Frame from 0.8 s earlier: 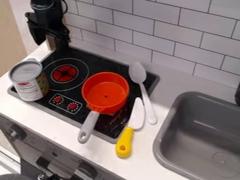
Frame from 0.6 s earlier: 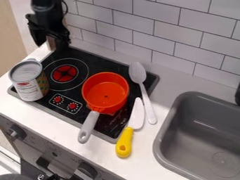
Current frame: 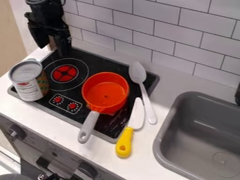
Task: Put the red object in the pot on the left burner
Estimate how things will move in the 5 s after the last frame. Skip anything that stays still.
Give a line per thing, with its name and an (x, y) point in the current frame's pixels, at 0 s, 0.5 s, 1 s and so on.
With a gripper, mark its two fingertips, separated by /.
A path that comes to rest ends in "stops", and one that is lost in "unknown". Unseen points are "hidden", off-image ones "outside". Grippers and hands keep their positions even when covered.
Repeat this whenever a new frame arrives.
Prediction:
red pot with gray handle: (103, 98) (103, 98) (103, 98) (103, 98) (104, 97) (104, 97) (102, 88) (87, 68) (76, 54) (71, 52) (67, 49)
black robot gripper: (42, 48)/(63, 57) (45, 74)/(70, 82) (61, 94)/(86, 103) (76, 115)/(102, 125) (78, 121)/(101, 131) (77, 124)/(96, 134) (73, 118)/(89, 127) (74, 95)/(91, 96) (73, 79)/(90, 76) (68, 76)/(84, 73) (63, 73)/(78, 70)

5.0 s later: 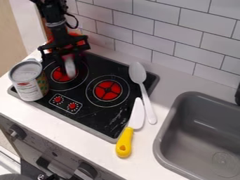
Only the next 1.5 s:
black robot gripper: (63, 73)/(78, 70) (55, 68)/(83, 65) (45, 62)/(74, 65) (34, 65)/(61, 75)

